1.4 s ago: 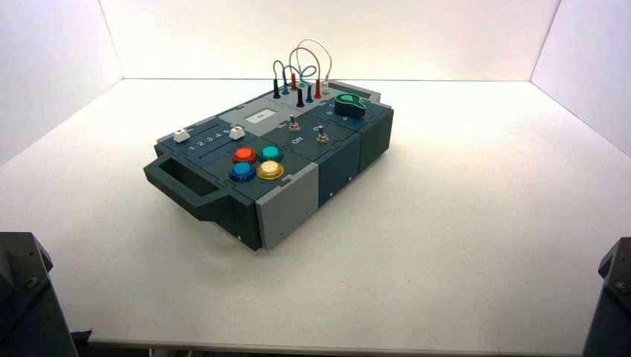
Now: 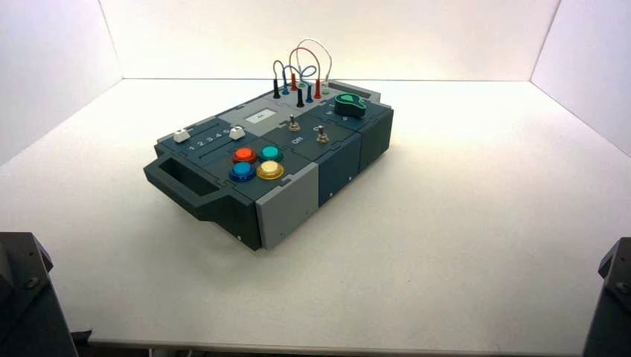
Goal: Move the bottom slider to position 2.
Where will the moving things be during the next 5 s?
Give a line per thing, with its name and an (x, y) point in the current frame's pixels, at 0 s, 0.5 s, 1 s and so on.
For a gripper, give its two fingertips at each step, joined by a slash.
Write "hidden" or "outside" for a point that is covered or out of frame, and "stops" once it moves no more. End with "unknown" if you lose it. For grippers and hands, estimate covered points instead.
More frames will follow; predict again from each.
robot's right gripper: outside outside outside (358, 8)/(359, 8) (298, 59)/(298, 59) (252, 96)/(253, 96) (251, 110)/(251, 110) (245, 114)/(246, 114) (247, 122)/(247, 122) stops

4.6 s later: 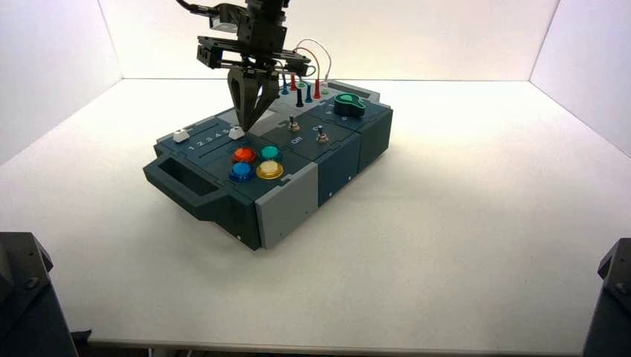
white slider knob: (237, 133) (236, 133) (233, 135) (229, 137) (225, 139) (220, 141) (215, 143) (211, 145) stops
robot's right gripper: (246, 124)/(247, 124) (246, 125)/(246, 125) (243, 126)/(243, 126) (238, 127)/(238, 127) (234, 129)/(234, 129) (229, 133)/(230, 133) (224, 136)/(224, 136) (222, 140)/(223, 140) (219, 139)/(219, 139) (218, 141)/(219, 141) (214, 122)/(214, 122)

